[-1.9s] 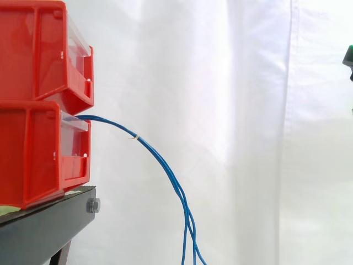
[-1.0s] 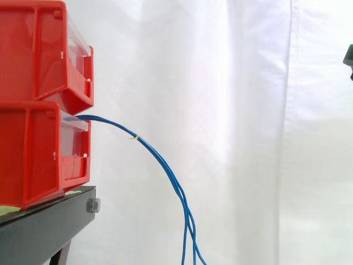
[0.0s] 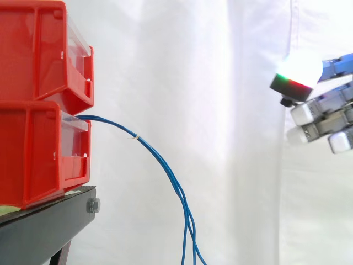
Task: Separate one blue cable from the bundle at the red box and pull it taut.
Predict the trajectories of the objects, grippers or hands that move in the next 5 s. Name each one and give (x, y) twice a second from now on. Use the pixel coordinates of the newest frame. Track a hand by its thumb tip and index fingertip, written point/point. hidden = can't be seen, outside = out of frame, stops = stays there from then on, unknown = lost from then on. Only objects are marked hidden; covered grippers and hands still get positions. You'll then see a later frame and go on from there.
five-fingered robot hand: (352, 0)/(296, 66) (319, 15)/(258, 66) (292, 85)/(240, 126) (297, 86)/(241, 128) (284, 114)/(227, 156) (267, 129)/(210, 170) (262, 128)/(206, 170) (247, 134)/(191, 175) (232, 140)/(177, 181) (217, 148)/(164, 188) (204, 159)/(154, 198)

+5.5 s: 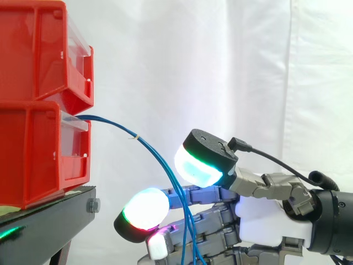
blue cable: (164, 165) (164, 165) (164, 165) (165, 165) (165, 165) (165, 165) (166, 165) (167, 165) (170, 163) (172, 163) (175, 161)
blue cable with beige tie: (167, 167) (167, 167) (167, 167) (167, 166) (167, 166) (167, 166) (168, 166) (169, 165) (172, 163) (173, 162) (175, 161)
blue cable: (164, 167) (164, 167) (164, 167) (164, 167) (164, 167) (165, 167) (165, 167) (165, 167) (168, 166) (169, 165) (173, 163)
five-fingered robot hand: (191, 170)/(143, 209) (182, 151)/(136, 187) (175, 139)/(131, 172) (172, 135)/(129, 166) (169, 131)/(128, 160) (167, 132)/(127, 157) (166, 136)/(127, 157) (171, 125)/(127, 157) (165, 138)/(132, 155) (173, 123)/(132, 155) (171, 128)/(136, 152)

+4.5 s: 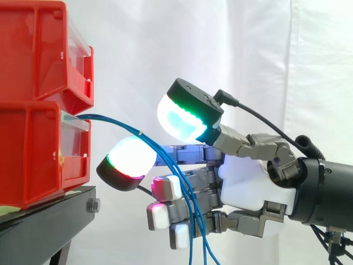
blue cable: (172, 163) (175, 161) (177, 159) (181, 159) (183, 158) (185, 156) (185, 157) (191, 156) (189, 156) stops
blue cable with beige tie: (173, 162) (175, 161) (177, 159) (182, 158) (183, 157) (185, 155) (184, 156) (184, 161) (185, 158) stops
blue cable: (169, 165) (173, 163) (176, 161) (179, 160) (181, 159) (184, 158) (183, 158) (182, 160) (183, 158) (183, 156) (184, 159)
five-fingered robot hand: (173, 123)/(132, 155) (171, 128)/(136, 152) (169, 133)/(140, 149) (173, 138)/(142, 146) (177, 140)/(142, 146) (174, 121)/(143, 146) (172, 132)/(146, 147) (178, 143)/(145, 144) (178, 135)/(145, 145) (178, 128)/(146, 146) (173, 135)/(149, 146)

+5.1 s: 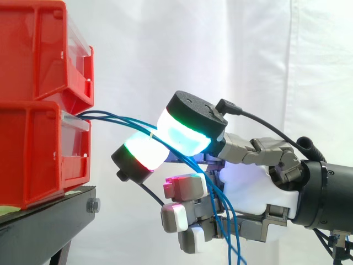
blue cable: (188, 156) (196, 152) (191, 155) (192, 155) (194, 154) (189, 156) (186, 157) (185, 155) (184, 156) (181, 158) (186, 152)
blue cable with beige tie: (186, 157) (185, 165) (187, 154) (182, 159) (159, 165) (160, 167) (167, 166) (161, 167) stops
blue cable: (184, 160) (183, 166) (185, 157) (179, 160) (147, 171) (145, 177) (152, 177) (145, 177) stops
five-fingered robot hand: (173, 137)/(149, 146) (180, 149)/(151, 139) (177, 128)/(149, 145) (176, 139)/(149, 144) (184, 151)/(151, 144) (180, 134)/(151, 148) (173, 122)/(150, 150) (169, 127)/(149, 147) (171, 120)/(144, 146) (168, 129)/(143, 146) (173, 123)/(147, 138)

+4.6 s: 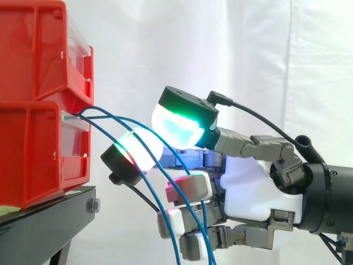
blue cable: (180, 159) (187, 150) (194, 140) (202, 133) (210, 132) (215, 129) (226, 124) (224, 111) (225, 108) (224, 115) (223, 124)
blue cable with beige tie: (161, 167) (160, 167) (159, 167) (157, 167) (156, 167) (155, 167) (153, 168) (156, 166) (154, 167) (150, 168) (149, 168)
blue cable: (145, 178) (144, 178) (144, 179) (143, 179) (143, 179) (142, 179) (141, 179) (142, 179) (142, 180) (139, 181) (134, 182)
five-fingered robot hand: (168, 131)/(143, 146) (174, 121)/(149, 135) (180, 110)/(154, 125) (185, 100)/(159, 117) (186, 96)/(161, 114) (186, 92)/(161, 111) (186, 88)/(162, 106) (190, 77)/(164, 96) (196, 77)/(170, 97) (211, 90)/(186, 111) (248, 115)/(223, 136)

